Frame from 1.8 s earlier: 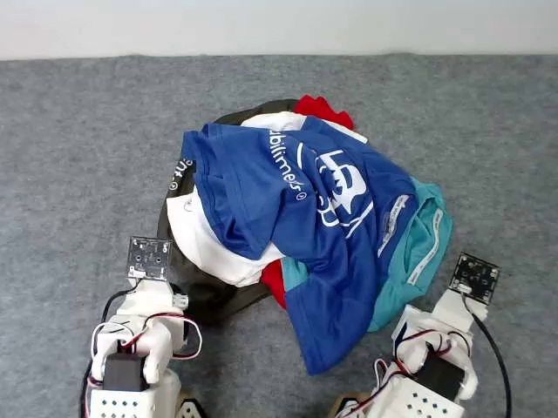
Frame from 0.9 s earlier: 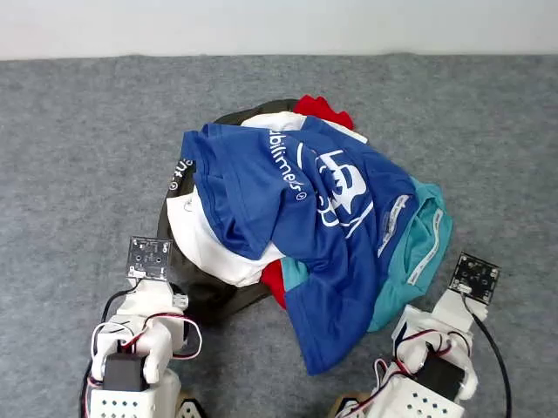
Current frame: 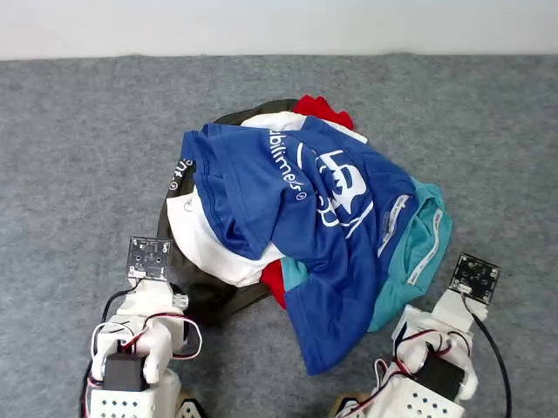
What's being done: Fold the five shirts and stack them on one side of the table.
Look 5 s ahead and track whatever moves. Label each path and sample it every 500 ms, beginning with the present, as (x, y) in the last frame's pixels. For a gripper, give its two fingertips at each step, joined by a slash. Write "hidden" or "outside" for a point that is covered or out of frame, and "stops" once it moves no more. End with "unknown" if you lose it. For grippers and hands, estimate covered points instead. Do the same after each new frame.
left gripper: (167, 296)/(159, 296) (167, 296)/(159, 296) (167, 296)/(159, 296) (167, 296)/(159, 296) (167, 296)/(159, 296) (162, 283)/(152, 282) (158, 266)/(145, 263) (191, 257)/(168, 245) (240, 257)/(205, 231) (265, 253)/(228, 219) (254, 231)/(235, 213)

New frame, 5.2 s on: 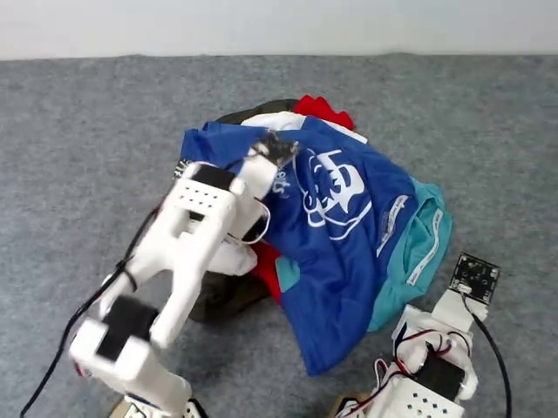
blue shirt: (307, 220) (248, 211) (129, 225) (56, 252) (60, 257) (63, 261) stops
white shirt: (251, 192) (180, 192) (92, 222) hidden (18, 315) (21, 339) stops
left gripper: (244, 218)/(235, 211) (155, 189)/(144, 185) (66, 192)/(54, 192) outside (1, 275)/(0, 286) (24, 277)/(3, 311) (70, 251)/(31, 276) (157, 248)/(111, 247) (202, 259)/(166, 239) (230, 249)/(193, 222) (254, 227)/(223, 202)

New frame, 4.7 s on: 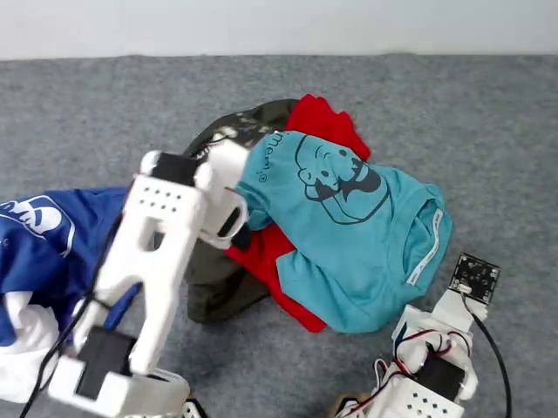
teal shirt: (342, 226) (341, 218) (340, 210) (273, 204) (104, 201) (47, 210) (53, 215) stops
red shirt: (296, 212) (296, 205) (296, 198) (296, 193) hidden (4, 212) (4, 205) hidden (4, 200) stops
left gripper: (245, 243)/(208, 213) (260, 216)/(233, 195) (275, 189)/(259, 177) (283, 172)/(275, 165) outside (0, 213)/(0, 235) (21, 200)/(0, 225) (64, 202)/(25, 222) (115, 235)/(73, 244) (183, 272)/(143, 260) (232, 305)/(198, 279)

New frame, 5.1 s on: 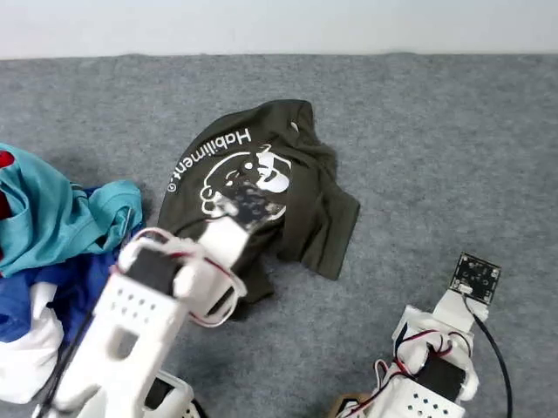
dark olive shirt: (253, 206) (253, 206) (254, 202) (255, 197) (255, 193) (252, 190) (249, 192) (246, 196) stops
left gripper: (240, 312)/(208, 283) (264, 306)/(234, 277) (245, 286)/(223, 266) (225, 266)/(212, 255) (185, 250)/(176, 245) (124, 243)/(113, 241) (101, 249)/(90, 248) (88, 256)/(77, 256) (85, 261)/(74, 261) stops
right gripper: (422, 320)/(431, 325) (422, 320)/(431, 325) (422, 320)/(431, 325) (422, 320)/(431, 325) (422, 320)/(431, 325) (422, 320)/(431, 325) (422, 320)/(431, 325) (422, 320)/(431, 325) (422, 320)/(431, 325) (401, 280)/(412, 281) (359, 261)/(377, 256)

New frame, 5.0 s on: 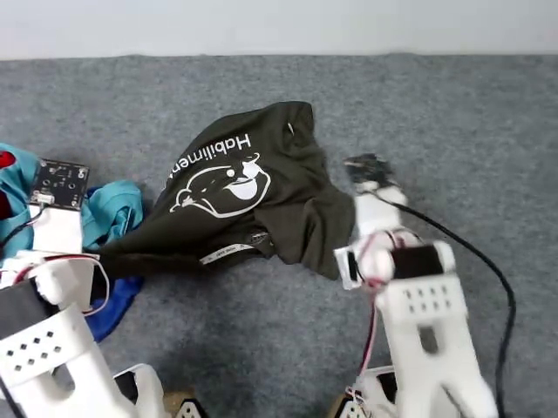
dark olive shirt: (244, 199) (244, 199) (244, 199) (240, 199) (235, 203) (251, 201) (279, 195) (321, 203) (360, 227) (306, 226) (257, 212)
left gripper: (86, 264)/(75, 264) (85, 262)/(74, 262) (85, 262)/(73, 262) (82, 259)/(71, 259) (63, 237)/(51, 237) (52, 200)/(40, 200) (46, 154)/(33, 154) (88, 163)/(77, 161) (183, 242)/(174, 235) (173, 260)/(163, 255) (114, 256)/(102, 255)
right gripper: (359, 261)/(377, 256) (331, 266)/(359, 246) (326, 270)/(350, 251) (337, 253)/(344, 247) (383, 193)/(392, 187) (437, 154)/(448, 148) (497, 128)/(511, 124) (524, 100)/(539, 96) (470, 74)/(483, 71) (321, 63)/(331, 55) (262, 24)/(277, 10)

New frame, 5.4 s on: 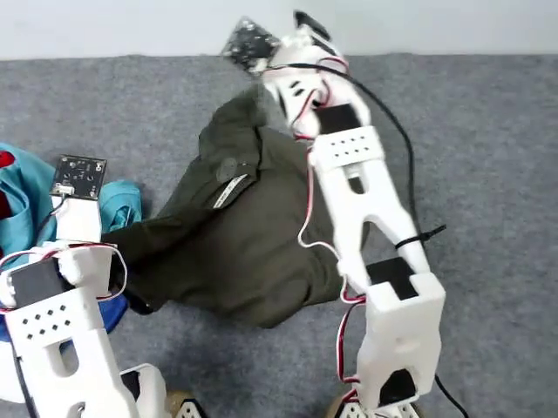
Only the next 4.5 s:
dark olive shirt: (255, 224) (255, 224) (255, 224) (255, 224) (254, 223) (250, 216) (238, 206) (228, 204) (222, 202) (216, 201)
left gripper: (101, 254)/(90, 254) (101, 254)/(90, 254) (101, 254)/(90, 254) (101, 254)/(90, 254) (101, 254)/(90, 254) (100, 251)/(89, 251) (99, 245)/(88, 245) (88, 237)/(76, 238) (73, 229)/(61, 231) (60, 221)/(49, 224)
right gripper: (269, 48)/(298, 13) (322, 127)/(354, 98) (316, 196)/(347, 172) (307, 248)/(334, 228) (315, 263)/(331, 253) (329, 236)/(337, 231) (300, 189)/(308, 183) (269, 172)/(284, 160) (260, 192)/(281, 175) (256, 237)/(281, 216)

